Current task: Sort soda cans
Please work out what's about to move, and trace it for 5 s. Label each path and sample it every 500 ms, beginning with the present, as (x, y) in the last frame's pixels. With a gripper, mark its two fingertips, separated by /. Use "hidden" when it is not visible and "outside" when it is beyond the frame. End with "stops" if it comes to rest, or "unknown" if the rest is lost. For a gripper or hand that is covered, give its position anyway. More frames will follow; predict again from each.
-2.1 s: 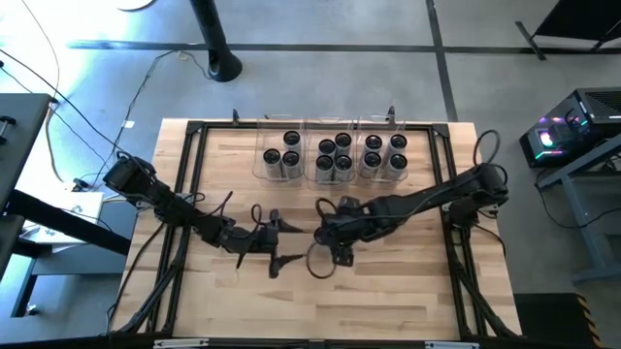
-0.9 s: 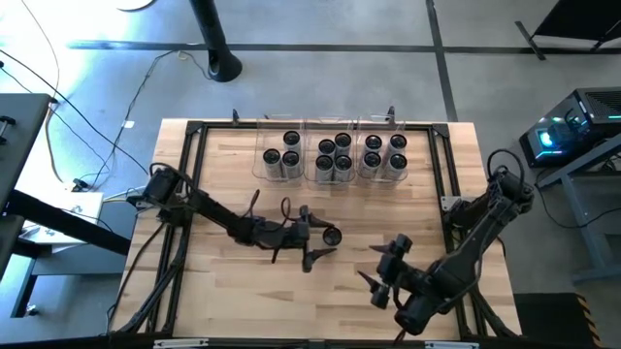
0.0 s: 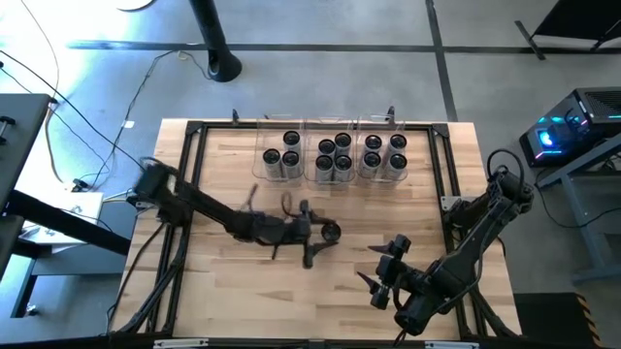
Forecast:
silver soda can with black top: (330, 237) (274, 144) (269, 130) (277, 137) (277, 141) (275, 144) stops
robot's left gripper: (337, 225)/(339, 242) (273, 126)/(284, 142) (267, 109)/(277, 118) (277, 119)/(286, 128) (279, 126)/(287, 137) (278, 128)/(287, 139) (276, 130)/(286, 142) (268, 123)/(277, 137) (275, 177)/(279, 188) (270, 173)/(273, 182) (251, 165)/(254, 173)
robot's right gripper: (358, 271)/(368, 248) (357, 268)/(367, 244) (356, 267)/(367, 244) (356, 268)/(367, 244) (356, 268)/(367, 245) (356, 268)/(367, 245) (356, 269)/(367, 246) (358, 266)/(367, 242) (377, 233)/(388, 212) (347, 223)/(348, 202) (382, 203)/(381, 197)

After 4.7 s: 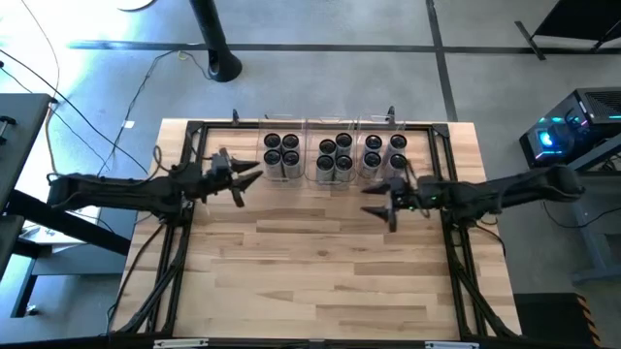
robot's left gripper: (261, 164)/(264, 172) (246, 164)/(248, 172) (237, 169)/(240, 177) (243, 179)/(244, 188) stops
robot's right gripper: (359, 208)/(360, 192) (389, 205)/(389, 203) (392, 214)/(392, 214) stops

